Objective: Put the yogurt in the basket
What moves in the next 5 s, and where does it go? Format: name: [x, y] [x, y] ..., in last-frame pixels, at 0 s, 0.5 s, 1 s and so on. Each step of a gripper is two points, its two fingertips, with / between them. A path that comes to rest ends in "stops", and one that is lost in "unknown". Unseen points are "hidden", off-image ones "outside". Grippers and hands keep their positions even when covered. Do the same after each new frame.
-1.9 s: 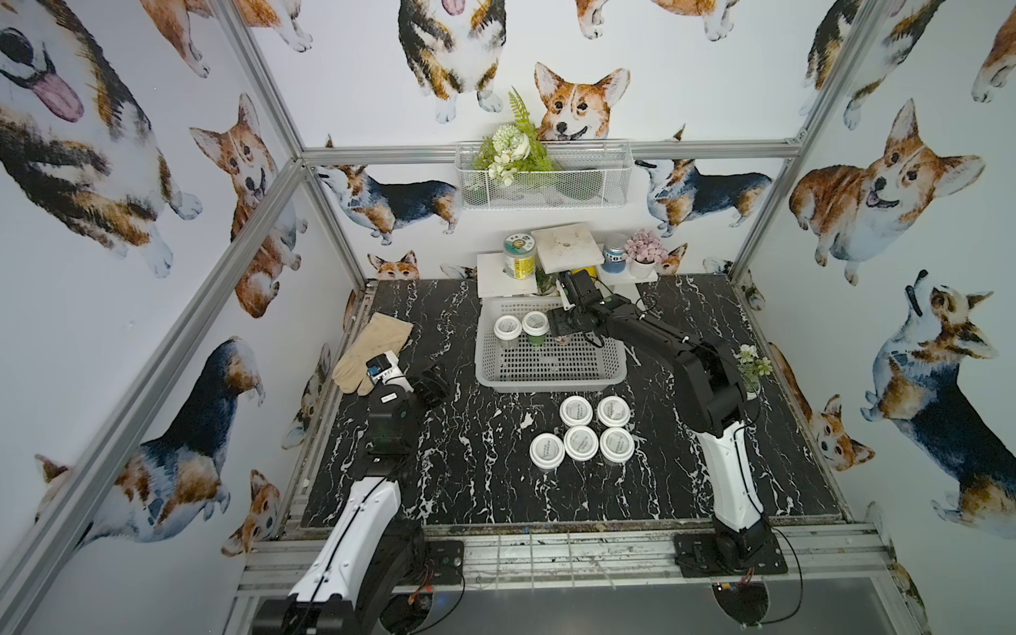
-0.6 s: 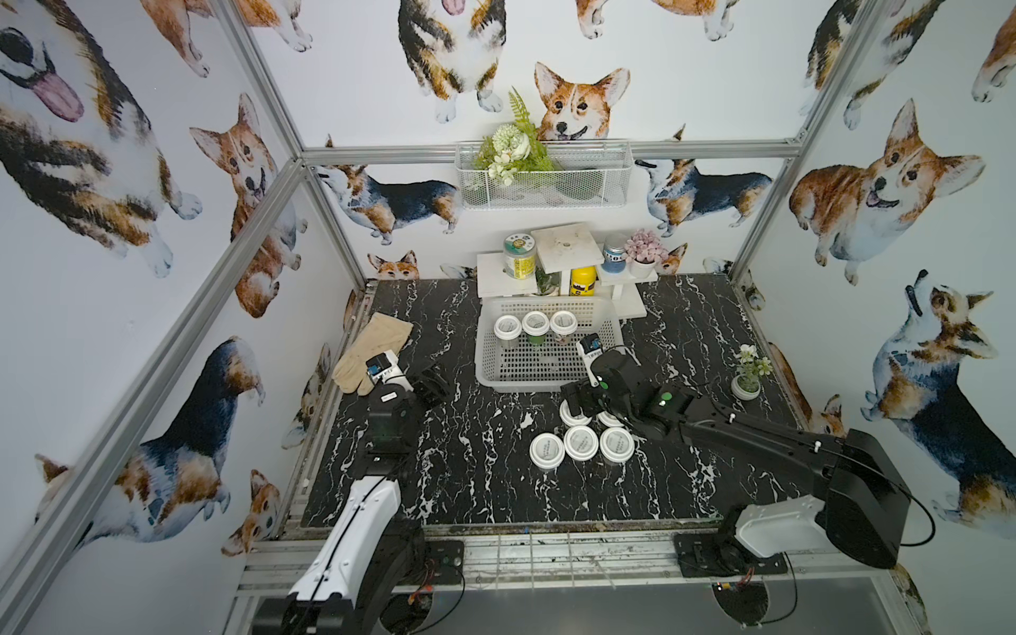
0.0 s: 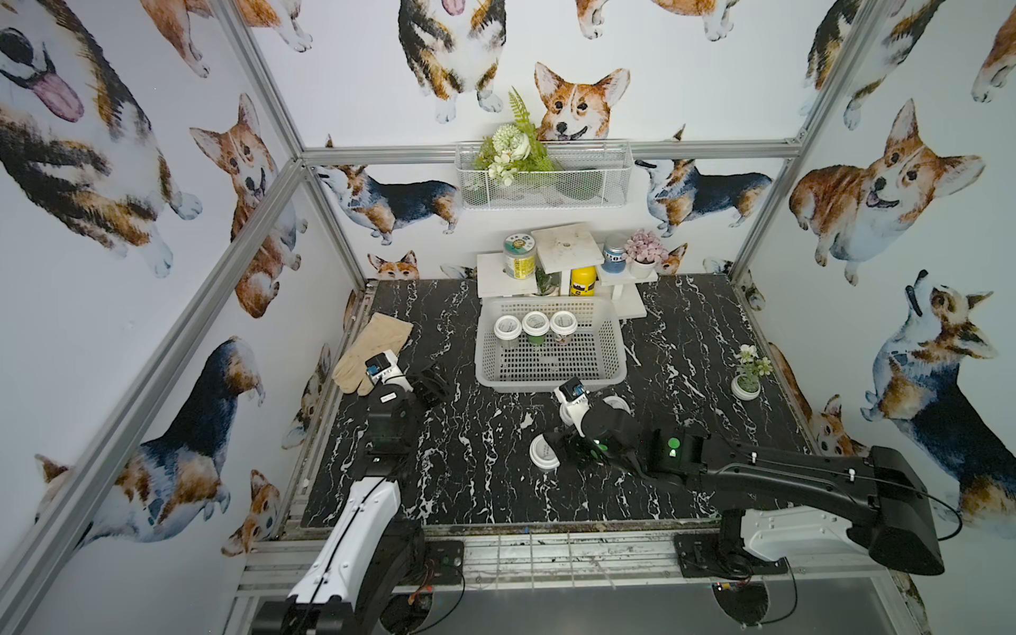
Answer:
white-lidded yogurt cup: [546, 452] [546, 452] [546, 452] [545, 452] [544, 452] [543, 452] [544, 450] [539, 431] [543, 374] [570, 336] [588, 328]
robot's right gripper: [545, 436]/[575, 413] [543, 461]/[569, 436] [537, 466]/[560, 442] [538, 463]/[560, 441] [536, 464]/[557, 442] [535, 465]/[557, 441] [537, 462]/[557, 440] [533, 446]/[555, 424] [534, 385]/[559, 365] [561, 338]/[586, 325] [579, 330]/[603, 323]

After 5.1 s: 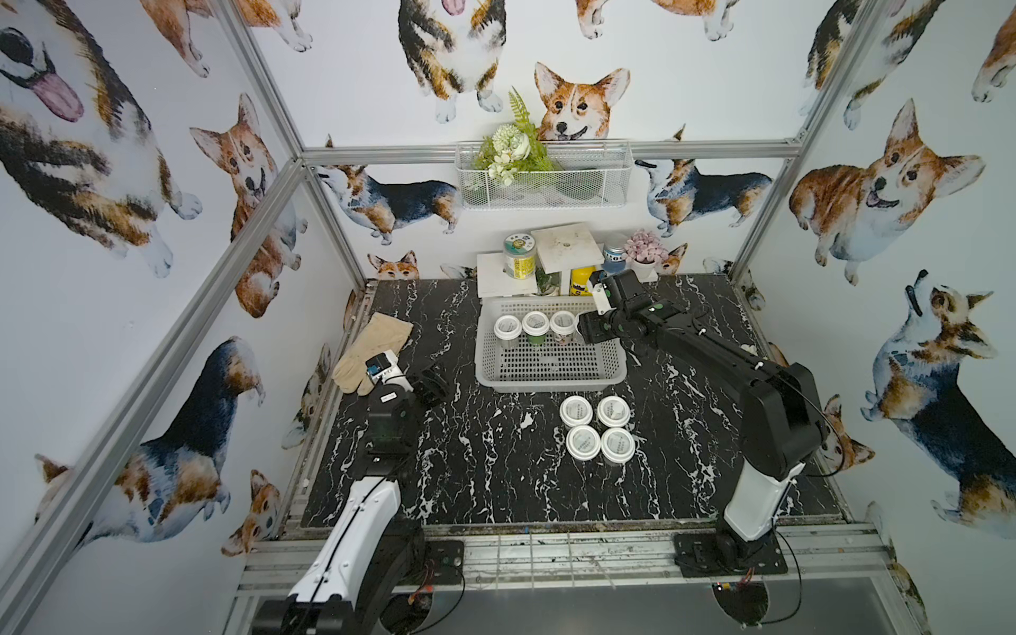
robot's right gripper: [580, 327]/[603, 321] [580, 330]/[603, 325] [580, 325]/[603, 320] [581, 323]/[604, 318] [579, 319]/[611, 313] [585, 320]/[616, 316] [562, 320]/[592, 316] [557, 323]/[586, 321] stops

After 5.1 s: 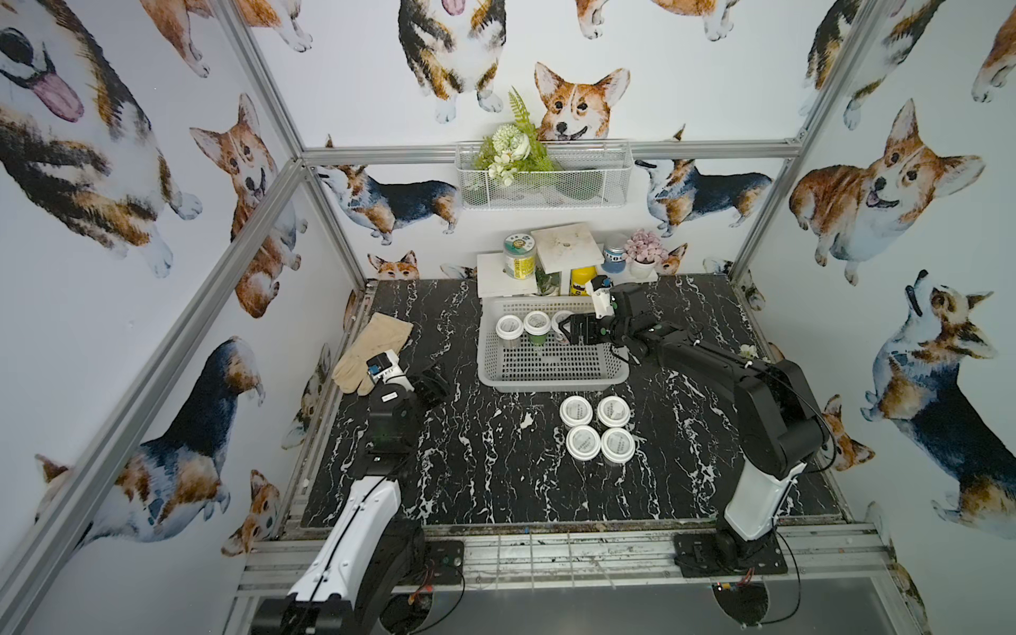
robot's left gripper: [418, 374]/[441, 361] [457, 346]/[481, 339] [505, 316]/[526, 312] [515, 332]/[535, 328] [514, 334]/[534, 331] [513, 336]/[533, 332] [512, 335]/[532, 331] [512, 334]/[532, 330] [512, 335]/[532, 331] [511, 338]/[532, 336] [486, 349]/[512, 347]
robot's right gripper: [560, 325]/[588, 322] [590, 346]/[619, 343] [594, 346]/[625, 344] [594, 345]/[624, 343] [593, 345]/[623, 343] [593, 344]/[623, 343] [592, 344]/[623, 343] [592, 344]/[623, 342] [592, 344]/[623, 342] [592, 344]/[623, 342] [582, 364]/[614, 355]

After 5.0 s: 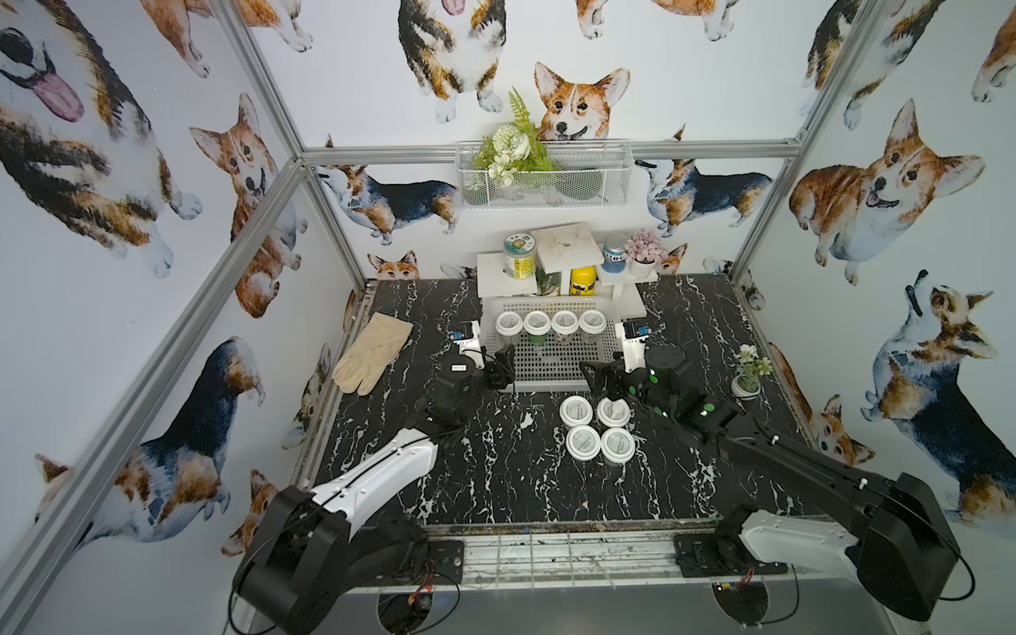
robot's left gripper: [486, 349]/[512, 347] [489, 348]/[513, 347] [534, 369]/[560, 376] [569, 413]/[595, 429] [565, 432]/[592, 448] stops
robot's right gripper: [582, 364]/[614, 355] [597, 394]/[627, 386] [621, 383]/[652, 384] [639, 380]/[668, 386] stops

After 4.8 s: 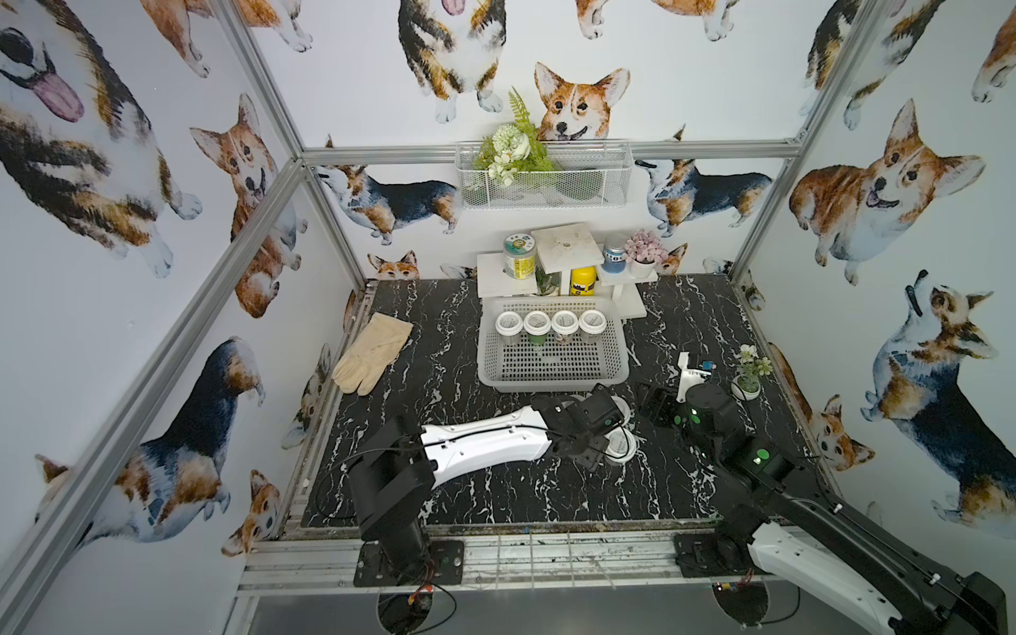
robot's left gripper: [568, 434]/[595, 450] [567, 434]/[595, 451] [568, 435]/[594, 451] [561, 432]/[587, 448] [545, 391]/[574, 405] [513, 341]/[542, 351] [501, 335]/[527, 343] [500, 352]/[525, 359] [497, 352]/[521, 358] [497, 351]/[522, 357] [497, 344]/[528, 351]

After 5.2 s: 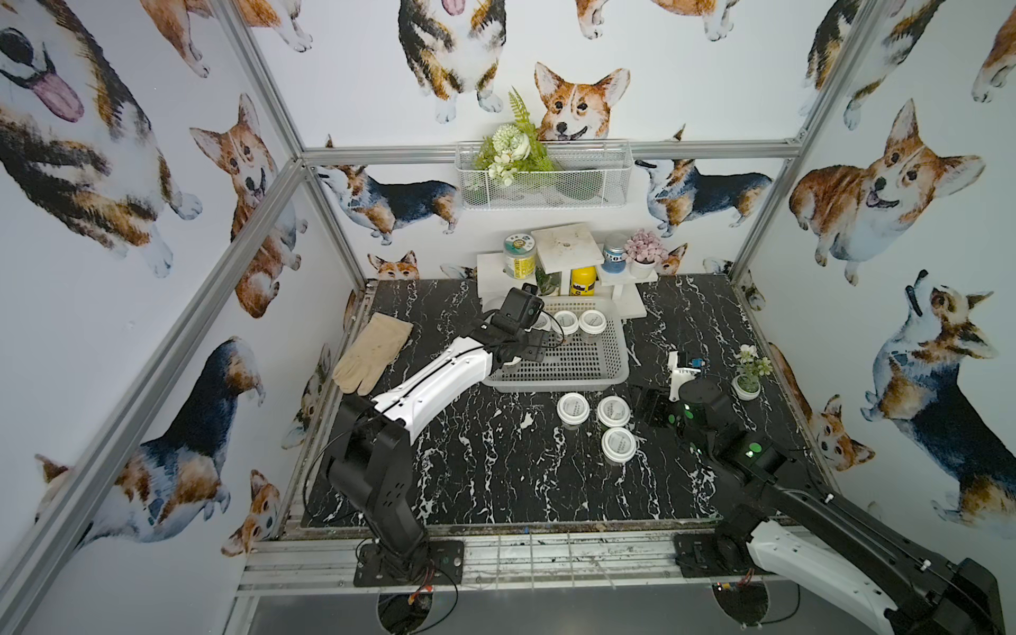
robot's left gripper: [507, 332]/[539, 341] [522, 353]/[555, 364] [545, 377]/[576, 390] [557, 386]/[588, 397] [559, 398]/[591, 410] stops

